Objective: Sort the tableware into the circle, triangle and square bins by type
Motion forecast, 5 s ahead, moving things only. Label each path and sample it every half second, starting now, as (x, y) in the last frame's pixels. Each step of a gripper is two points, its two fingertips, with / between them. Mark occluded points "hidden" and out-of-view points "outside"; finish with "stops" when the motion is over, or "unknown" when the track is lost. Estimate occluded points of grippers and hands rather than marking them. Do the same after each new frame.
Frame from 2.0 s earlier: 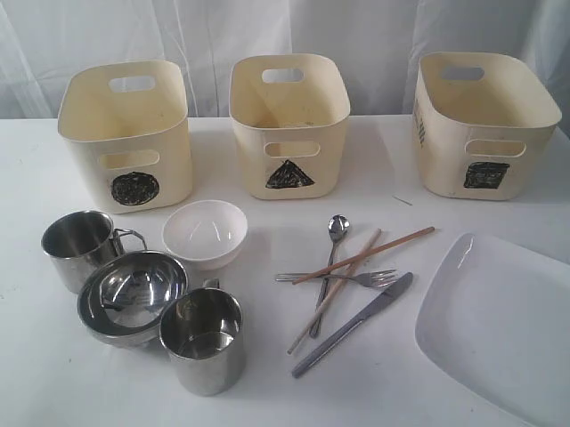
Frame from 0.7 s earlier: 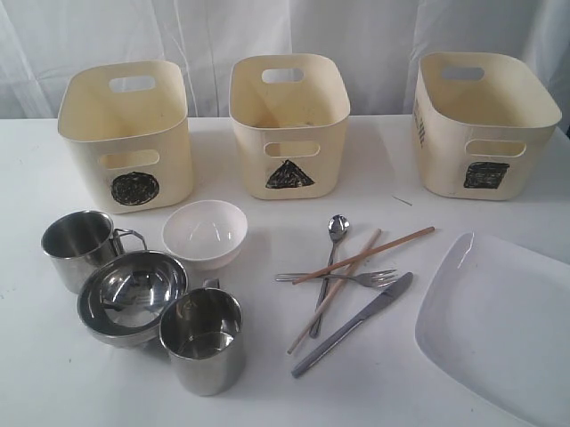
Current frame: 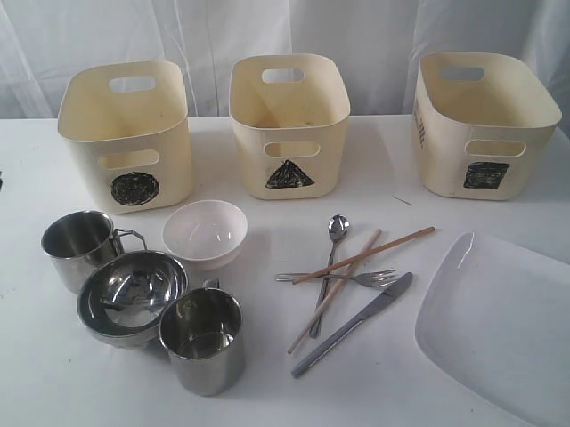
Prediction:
steel mug with wire handle: (84, 251) (84, 251) (84, 251) (74, 238) (64, 225) (45, 65) (110, 77) (123, 113) (123, 128) (118, 130) (118, 130)
robot's left gripper: outside/(2, 119) (20, 149)/(81, 153) (51, 159)/(107, 163) (83, 186)/(114, 188) (63, 152)/(74, 153) outside outside (115, 27)/(135, 29) (87, 1)/(118, 2) (51, 26)/(86, 27) (62, 160)/(94, 163)

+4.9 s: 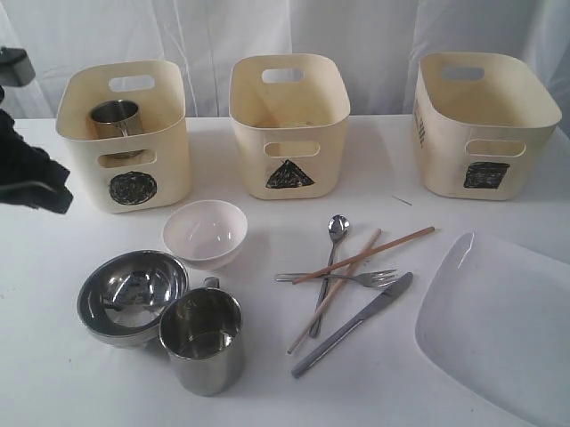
steel bowl: (133, 298) (133, 298) (133, 298) (134, 301) (132, 244) (128, 146) (122, 71) (107, 81) (105, 87) (114, 89) (108, 92)
robot's left gripper: (50, 140)/(84, 144) (78, 185)/(121, 192) (95, 226)/(143, 231) (113, 256)/(143, 259) (115, 239)/(128, 241) outside outside (78, 7)/(91, 7) (79, 17)/(92, 17) (97, 14)/(120, 14) outside

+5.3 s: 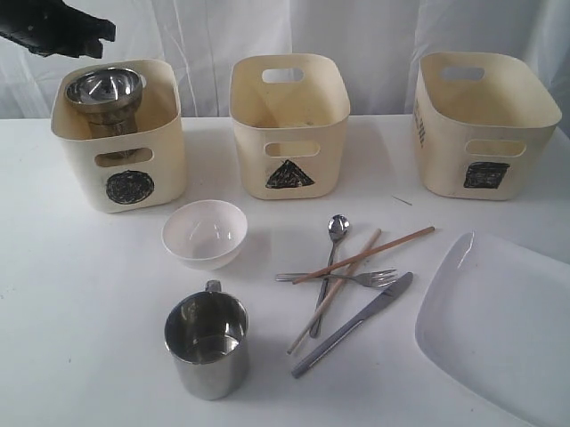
steel mug with flat handle: (208, 343) (208, 343) (208, 343) (208, 343) (208, 343) (208, 343) (202, 350) (191, 361) (184, 307) (159, 175) (97, 50)
robot's left gripper: outside (189, 61)/(215, 63) (197, 140)/(224, 146) (203, 217)/(233, 246) (210, 223)/(247, 255) (214, 251)/(248, 283) (216, 269)/(239, 289) (217, 296)/(222, 300) (219, 260)/(224, 264) (167, 67)/(174, 72) outside

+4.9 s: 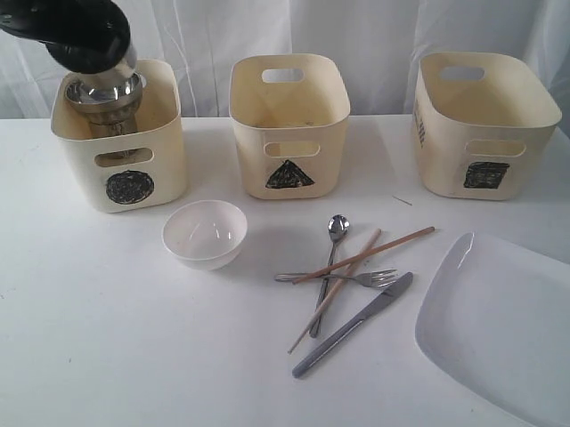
steel mug with flat handle: (94, 44) (108, 77) (116, 88) (124, 99) (132, 110) hidden hidden hidden hidden hidden hidden
robot's left gripper: outside outside/(128, 2) (142, 26)/(149, 28) (147, 32)/(154, 34) (142, 25)/(163, 32) outside (148, 81)/(184, 92) (159, 124)/(203, 134) (177, 156)/(226, 159) (186, 166)/(233, 168) (197, 190)/(237, 190)

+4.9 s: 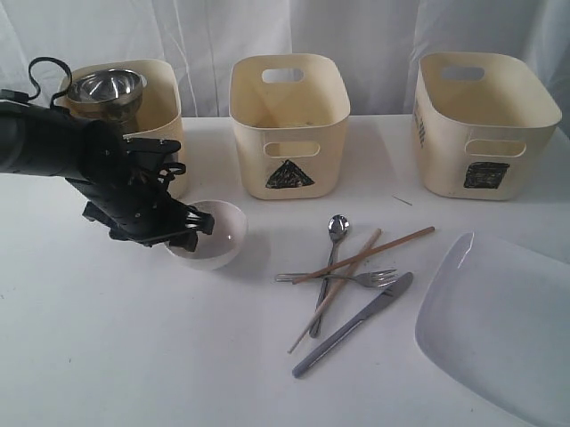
small white bowl: (205, 234) (204, 236) (184, 166) (102, 63) (119, 101) (126, 112) (126, 107) (126, 134) stops
robot's left gripper: (194, 186)/(239, 186) (214, 186)/(223, 186) (185, 98)/(196, 99) outside (112, 20)/(122, 20) (122, 50)/(131, 50) (119, 42)/(129, 41) (110, 48)/(135, 46) (80, 1)/outside outside outside

